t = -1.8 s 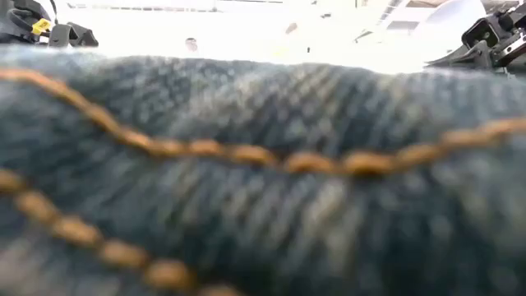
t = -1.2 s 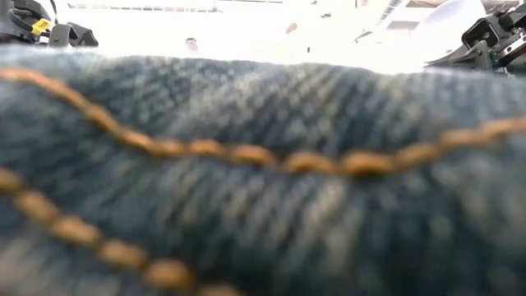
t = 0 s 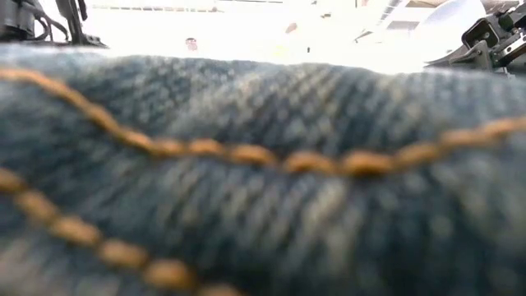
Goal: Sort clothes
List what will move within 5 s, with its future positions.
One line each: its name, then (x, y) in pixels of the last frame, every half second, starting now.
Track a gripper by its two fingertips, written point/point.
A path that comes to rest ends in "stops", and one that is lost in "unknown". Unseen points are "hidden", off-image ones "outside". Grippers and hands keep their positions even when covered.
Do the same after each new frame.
robot's left gripper: (138, 48)/(138, 48) (112, 13)/(112, 12) (129, 1)/(129, 0) outside (121, 18)/(121, 17) (118, 55)/(118, 54) (138, 69)/(138, 66) (97, 81)/(93, 55) (44, 137)/(34, 137) (28, 184)/(5, 203) (40, 188)/(31, 199)
robot's right gripper: (419, 72)/(419, 72) (419, 72)/(419, 72) (419, 72)/(419, 72) (419, 52)/(419, 52) outside outside outside outside outside stops

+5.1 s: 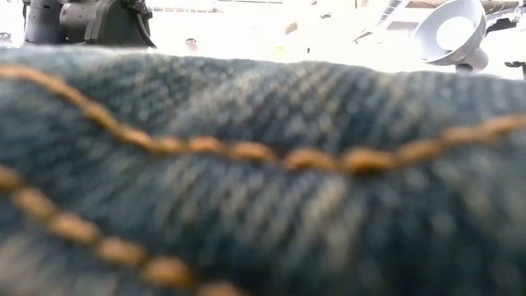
light blue denim garment: hidden hidden hidden (95, 58) (104, 30) (133, 21) (109, 23) (118, 23) (141, 25) (185, 33) (200, 46)
robot's left gripper: (40, 189)/(34, 197) (46, 166)/(44, 167) (61, 67)/(59, 66) outside outside outside outside outside outside outside (178, 12)/(180, 12)

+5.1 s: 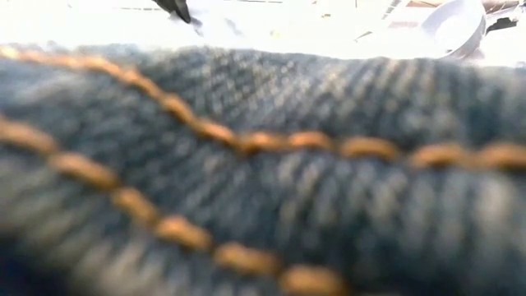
light blue denim garment: (201, 49) (197, 70) hidden hidden hidden hidden hidden hidden hidden hidden hidden
robot's left gripper: (182, 20)/(184, 20) (195, 50)/(201, 51) (194, 36)/(210, 31) outside outside outside outside outside outside outside outside
robot's right gripper: outside outside outside outside outside outside outside outside/(500, 18) outside outside outside

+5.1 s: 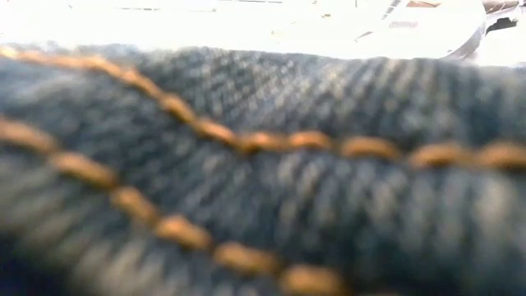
teal garment: hidden hidden hidden hidden hidden (464, 31) (403, 15) hidden (251, 15) (241, 21) (228, 29)

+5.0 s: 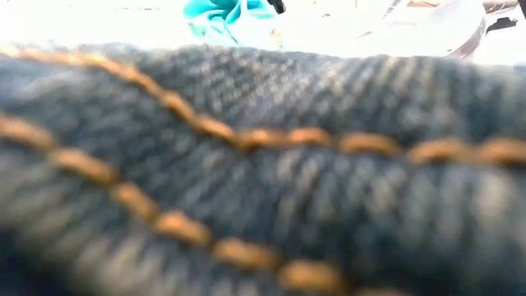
teal garment: (228, 29) (220, 49) hidden hidden hidden hidden hidden hidden hidden hidden hidden
robot's left gripper: outside outside outside outside (231, 18)/(243, 4) (195, 72)/(209, 70) (201, 35)/(215, 25) outside outside outside outside

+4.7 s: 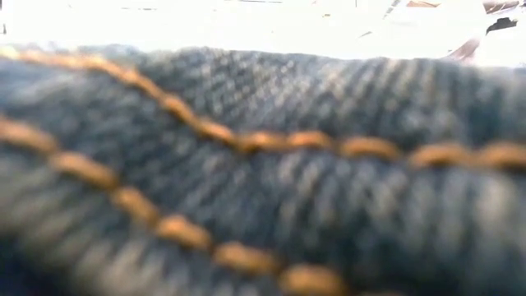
dark blue jeans with orange stitching: (267, 173) (267, 173) (267, 173) (267, 173) (267, 173) (267, 173) (266, 172) (264, 172) (258, 185) (254, 202) (256, 207)
robot's left gripper: outside outside outside outside outside (186, 27)/outside (198, 88)/(207, 36) (170, 129)/(166, 99) (162, 148)/(160, 128) (143, 139)/(138, 118) (179, 115)/(180, 84)

